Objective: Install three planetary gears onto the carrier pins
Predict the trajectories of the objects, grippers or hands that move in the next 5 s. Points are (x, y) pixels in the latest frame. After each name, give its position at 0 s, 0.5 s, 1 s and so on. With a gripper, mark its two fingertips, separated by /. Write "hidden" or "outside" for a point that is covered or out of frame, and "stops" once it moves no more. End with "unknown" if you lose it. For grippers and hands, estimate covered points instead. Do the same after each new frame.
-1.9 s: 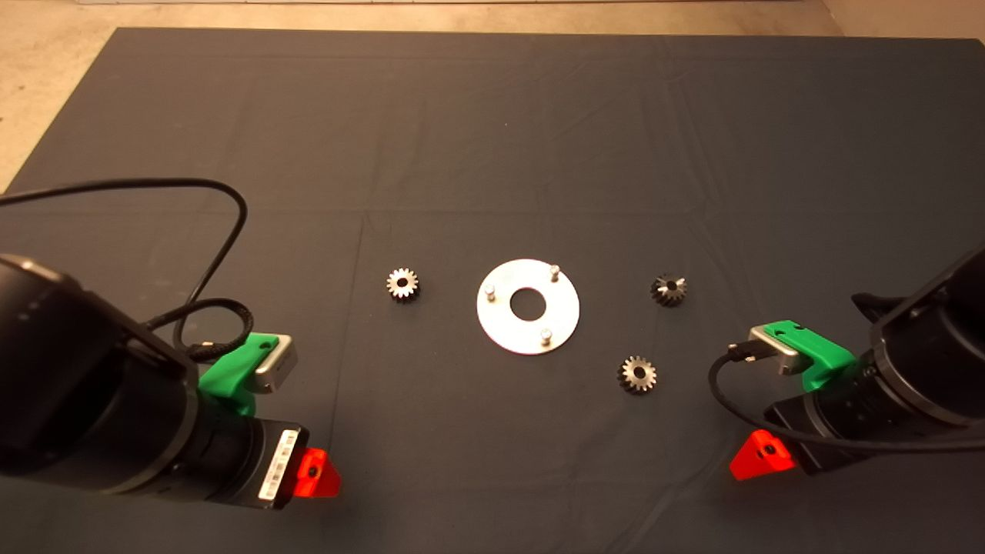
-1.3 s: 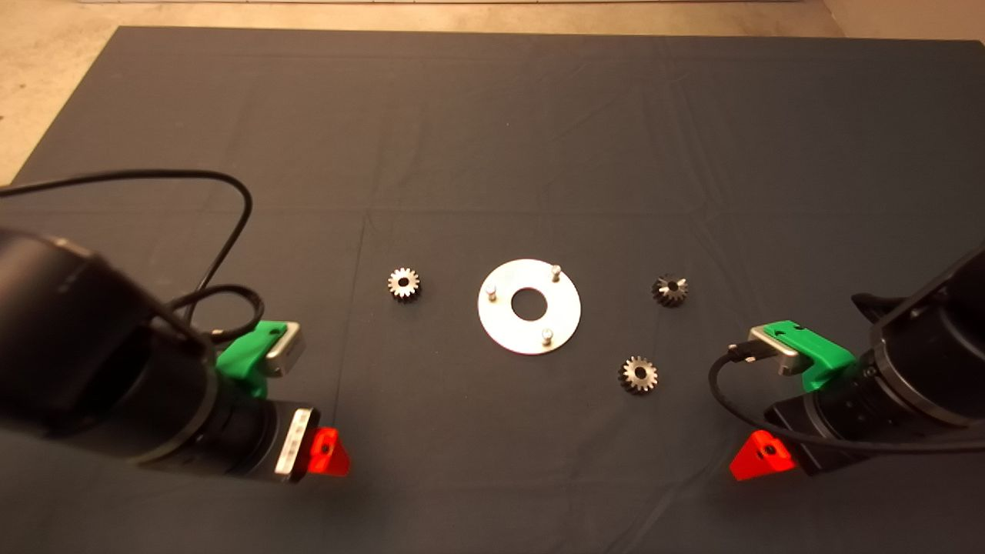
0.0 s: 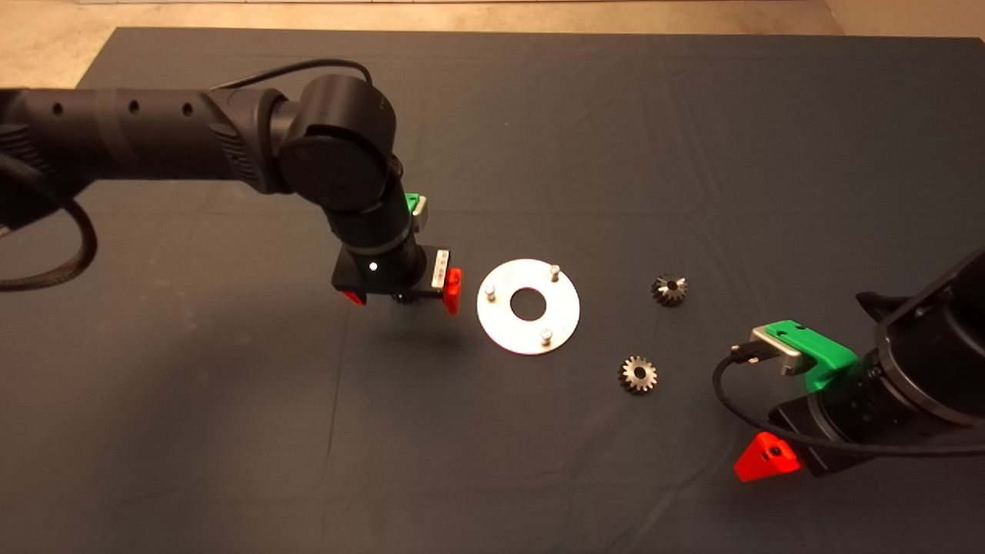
robot's left gripper: (370, 308)/(447, 310) (357, 289)/(428, 286) (361, 295)/(429, 295) (369, 288)/(433, 290) (369, 291)/(425, 292) (376, 292)/(425, 292) (382, 291)/(425, 291) (385, 289)/(423, 289) (389, 289)/(419, 288) stops

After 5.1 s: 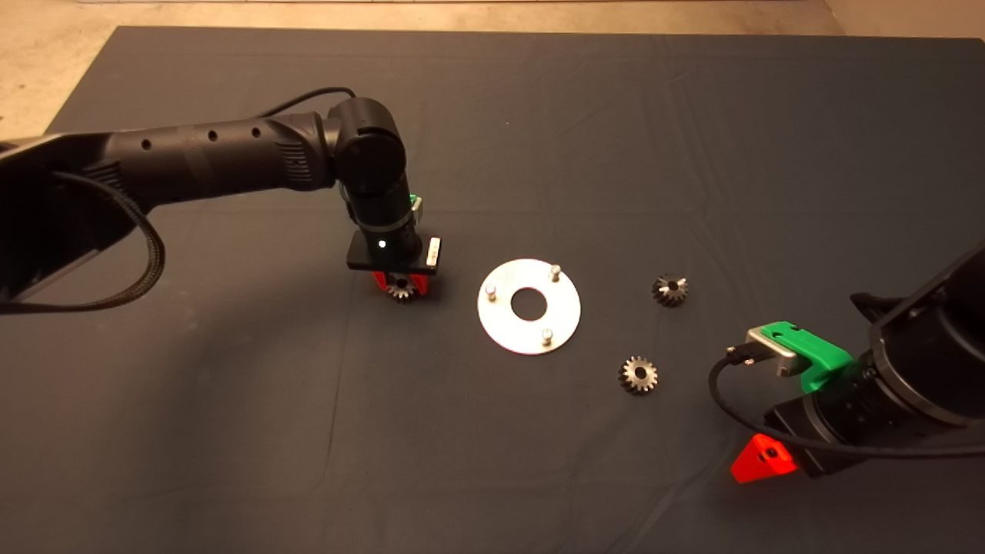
small silver gear: (402, 286) (419, 282) (439, 269) (446, 271) (456, 264) (460, 263) (467, 270) (477, 279) stops
robot's left gripper: (397, 289)/(419, 290) (414, 286)/(435, 286) (432, 273)/(455, 274) (440, 275)/(462, 276) (449, 263)/(472, 265) (456, 266)/(479, 268) (458, 272)/(481, 275) (475, 281)/(498, 285) stops

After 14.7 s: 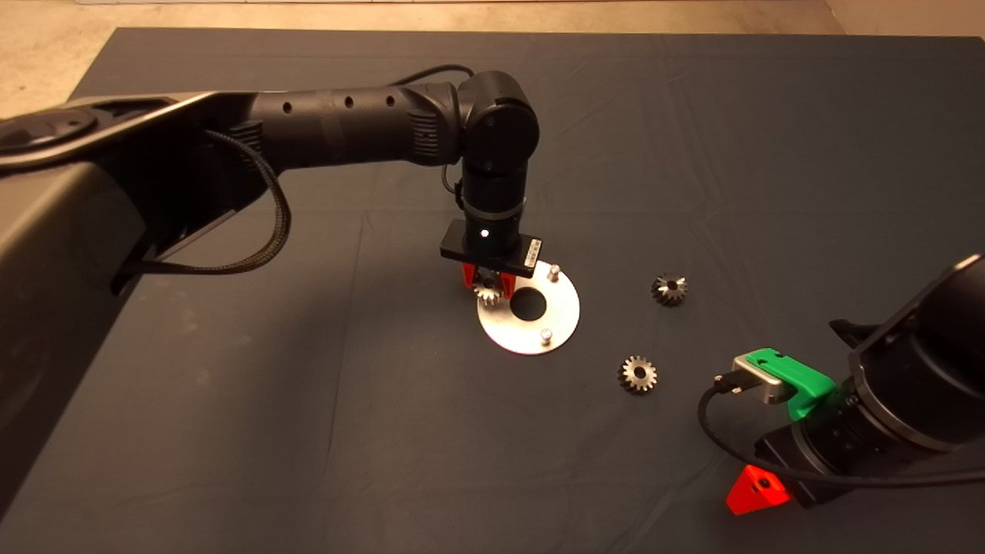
robot's left gripper: (482, 290)/(504, 295) (481, 288)/(502, 292) (479, 284)/(500, 289) (479, 284)/(500, 289) (477, 284)/(502, 290) (473, 283)/(503, 290) (469, 266)/(507, 275) (447, 257)/(495, 267) (290, 338)/(358, 349) (248, 411)/(324, 424) (221, 436)/(302, 446)
robot's right gripper: (740, 508)/(814, 478) (740, 508)/(814, 478) (740, 508)/(814, 478) (740, 508)/(814, 478) (739, 508)/(814, 478) (739, 508)/(814, 478) (740, 508)/(814, 478) (744, 509)/(815, 475) (760, 454)/(812, 404) (746, 413)/(786, 363) (690, 410)/(712, 350)

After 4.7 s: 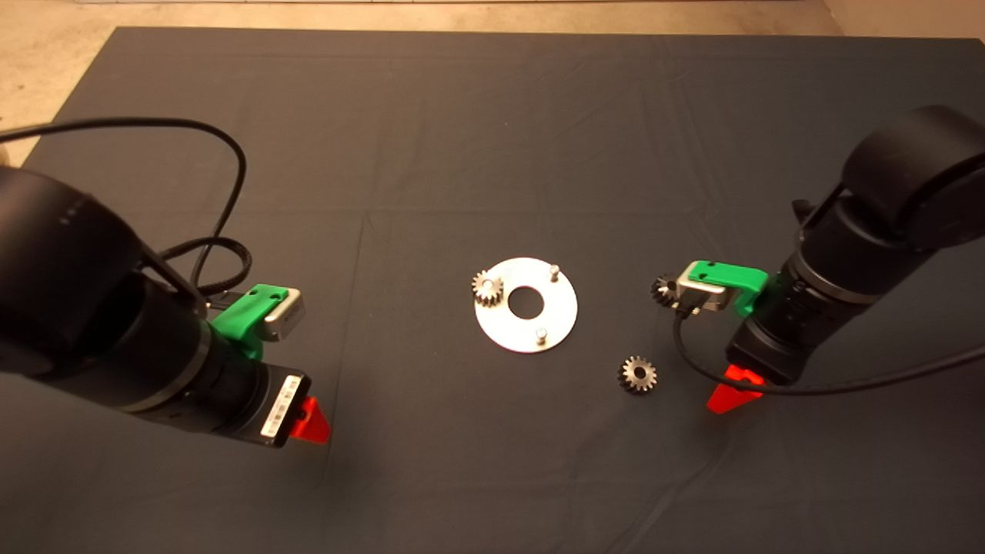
robot's left gripper: (237, 424)/(316, 435) (213, 448)/(294, 459) (185, 480)/(270, 492) (160, 494)/(249, 502) (158, 498)/(247, 506) (155, 502)/(245, 511) stops
robot's right gripper: (719, 406)/(750, 351) (686, 417)/(702, 354) (670, 421)/(678, 350) (670, 418)/(681, 349) (663, 421)/(675, 352) (641, 414)/(655, 349) (630, 402)/(645, 347) (628, 401)/(641, 350) (628, 398)/(640, 353) (630, 395)/(640, 356) (635, 396)/(643, 363)

